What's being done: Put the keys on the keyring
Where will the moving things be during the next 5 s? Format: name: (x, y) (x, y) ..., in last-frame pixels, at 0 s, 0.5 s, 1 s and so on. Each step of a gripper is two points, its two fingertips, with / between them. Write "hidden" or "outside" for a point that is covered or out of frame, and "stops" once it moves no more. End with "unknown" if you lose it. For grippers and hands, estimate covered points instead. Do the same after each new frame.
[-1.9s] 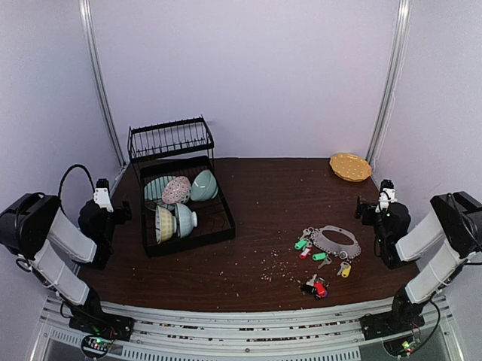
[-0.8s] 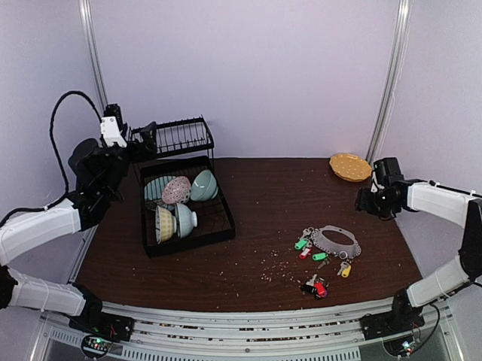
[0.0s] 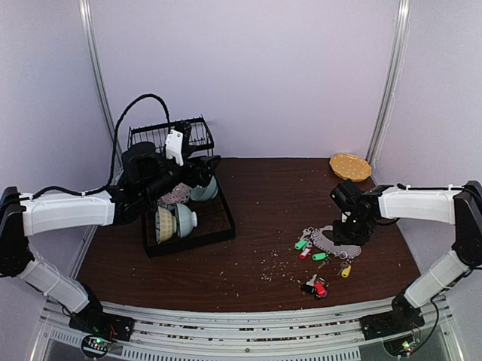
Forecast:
metal keyring plate with tagged keys: (335, 241) (335, 241) (335, 241) (335, 241) (335, 241) (335, 241) (333, 240) (327, 241) (325, 243) (325, 244) (306, 231)
left gripper: (220, 156)/(210, 177) (222, 157)/(212, 177) (223, 158)/(212, 178) (223, 158)/(212, 178) (223, 158)/(212, 178) (223, 158)/(212, 178) (221, 158)/(212, 178) (220, 159)/(210, 179) (227, 164)/(215, 184) (229, 166)/(218, 186) (234, 166)/(240, 189)
right gripper: (334, 233)/(336, 244) (327, 236)/(329, 247) (325, 241)/(330, 251) (330, 248)/(339, 258) (339, 240)/(347, 249) (344, 244)/(346, 253) (341, 245)/(342, 254) (336, 247)/(337, 254) (330, 250)/(332, 256) (323, 250)/(324, 256) (310, 226)/(312, 231)

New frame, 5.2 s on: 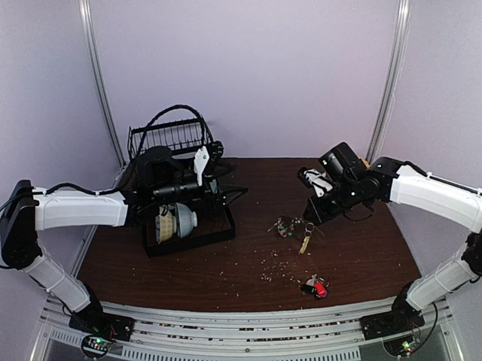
metal keyring plate with tagged keys: (299, 226) (280, 227) (277, 222) (275, 231) (275, 239) (276, 234) (280, 221) (282, 228) (273, 225) (257, 211) (260, 204)
left gripper: (236, 166)/(248, 190) (259, 191)/(262, 212) (270, 202)/(269, 227) (262, 212)/(258, 236) (260, 215)/(256, 233) (268, 221)/(263, 235) (272, 215)/(267, 229) (275, 214)/(268, 236) (262, 186)/(265, 204) (254, 194)/(255, 207) (255, 176)/(258, 187)
right gripper: (305, 217)/(307, 221) (287, 216)/(289, 220) (279, 209)/(280, 212) (280, 216)/(282, 219) (281, 223)/(283, 226) (282, 222)/(283, 225) (283, 208)/(285, 212) (284, 208)/(285, 212) (282, 208)/(283, 211) (275, 197)/(276, 200) (276, 189)/(277, 192)

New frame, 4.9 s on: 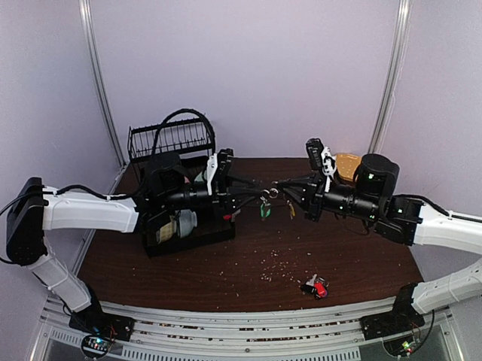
metal keyring plate with tagged keys: (260, 199) (261, 216) (259, 228) (259, 217) (268, 219) (265, 225) (258, 223) stops
left gripper: (257, 184)/(261, 195) (252, 156)/(253, 168) (250, 196)/(249, 202) (262, 190)/(262, 204) (265, 194)/(265, 198) (266, 202)/(265, 206) (263, 207)/(262, 210) (261, 208)/(260, 211) (261, 208)/(260, 211) (261, 208)/(261, 211) (262, 210)/(262, 215)
right gripper: (276, 184)/(277, 187) (275, 199)/(276, 202) (272, 195)/(273, 198) (270, 189)/(271, 192) (270, 192)/(269, 196) (274, 191)/(271, 200) (278, 193)/(275, 204) (264, 201)/(263, 211) (265, 205)/(264, 212) (266, 209)/(265, 213) (267, 213)/(267, 216)

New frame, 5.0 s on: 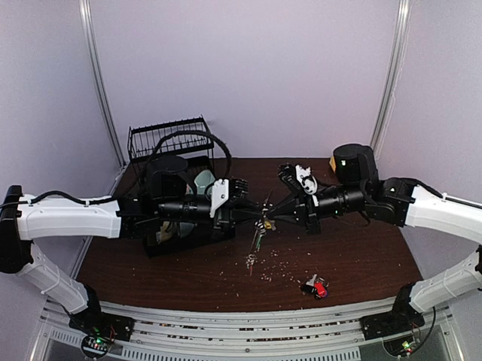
metal keyring plate with tagged keys: (260, 225) (261, 221) (261, 225) (261, 221) (262, 222) (262, 222) (261, 221) stops
left gripper: (262, 211)/(262, 215) (257, 202)/(259, 215) (258, 206)/(258, 216) (260, 204)/(260, 211) (259, 206)/(259, 214) (258, 206)/(258, 215) (261, 203)/(261, 210) stops
right gripper: (267, 213)/(267, 216) (268, 211)/(268, 214) (267, 209)/(267, 212) (268, 208)/(268, 211) stops

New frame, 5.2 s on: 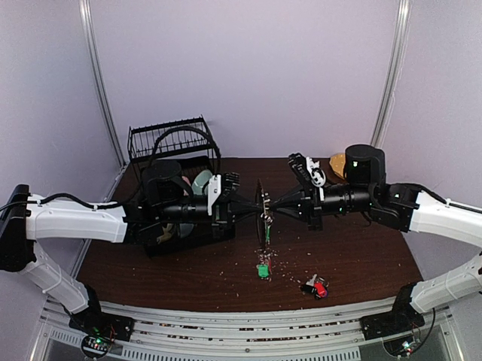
metal keyring plate with tagged keys: (263, 218) (262, 218) (263, 218) (266, 219) (264, 217) (262, 219) (260, 217) (256, 218) (251, 221) (251, 224) (251, 230)
left gripper: (263, 207)/(263, 210) (263, 207)/(263, 210) (264, 207)/(264, 210) (265, 206)/(266, 210) (263, 199)/(264, 208) (256, 197)/(258, 208) (258, 202)/(258, 208) (255, 201)/(254, 205) (246, 205)/(246, 208) (245, 209)/(244, 212) (247, 212)/(246, 215)
right gripper: (269, 205)/(269, 208) (269, 205)/(269, 208) (270, 205)/(270, 208) (270, 205)/(270, 208) (268, 203)/(268, 206) (265, 204)/(265, 207) (264, 203)/(264, 207) (267, 202)/(266, 209) (267, 203)/(265, 218) (252, 208)/(251, 218) (250, 214)/(250, 218)

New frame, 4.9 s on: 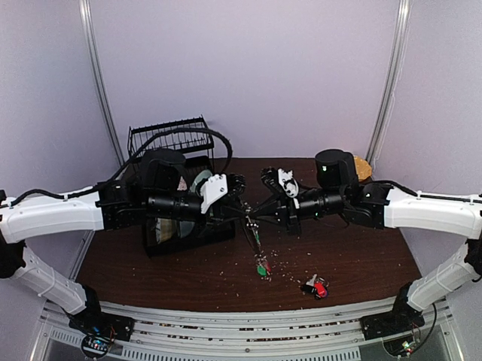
metal keyring plate with tagged keys: (252, 229) (249, 231) (250, 233) (249, 228) (251, 227) (249, 228) (241, 223) (239, 226) stops
key with dark tag: (321, 284) (321, 284) (321, 284) (321, 284) (321, 284) (321, 284) (321, 284) (321, 284) (321, 283) (321, 279) (319, 249)
key with blue tag: (322, 290) (322, 290) (322, 290) (322, 290) (322, 290) (322, 290) (322, 290) (322, 290) (322, 290) (322, 286) (319, 279)
right gripper: (250, 214)/(250, 217) (252, 217)/(252, 220) (252, 216)/(252, 219) (253, 215)/(253, 218) (254, 212)/(254, 215) (256, 214)/(256, 217) (296, 227)/(299, 231) (323, 270)/(329, 274) (322, 280)/(326, 283) (326, 277)/(328, 279) (322, 244)/(324, 247)

